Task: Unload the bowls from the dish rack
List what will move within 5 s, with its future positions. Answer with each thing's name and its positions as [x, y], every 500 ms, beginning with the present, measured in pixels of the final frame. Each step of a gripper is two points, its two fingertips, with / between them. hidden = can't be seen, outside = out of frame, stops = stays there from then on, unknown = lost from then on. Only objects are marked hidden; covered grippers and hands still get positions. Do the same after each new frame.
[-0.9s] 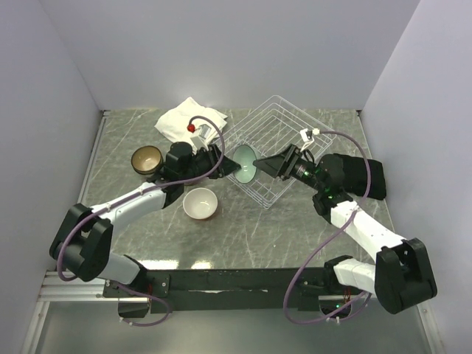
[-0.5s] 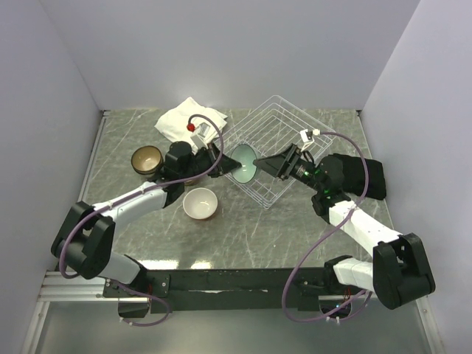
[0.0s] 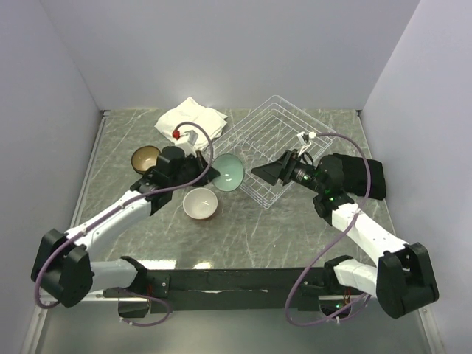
pale green bowl: [227, 172] [207, 194] [205, 200] [203, 203] stops
robot's left gripper: [219, 173]/[219, 173] [195, 195]/[195, 195] [191, 203]/[192, 203] [185, 201]/[195, 201] [184, 202]/[190, 201] [186, 204]/[189, 204] [174, 196]/[195, 194] [127, 185]/[153, 178] [86, 204]/[109, 192] [77, 213]/[96, 198] [74, 216]/[91, 198]
robot's right gripper: [253, 169]/[261, 166] [257, 173]/[271, 169] [259, 175]/[274, 171] [260, 171]/[277, 167] [267, 165]/[286, 161] [274, 166]/[294, 162] [289, 168]/[313, 167] [333, 171]/[361, 177] [341, 187]/[369, 193] [335, 193]/[362, 200] [334, 194]/[361, 200]

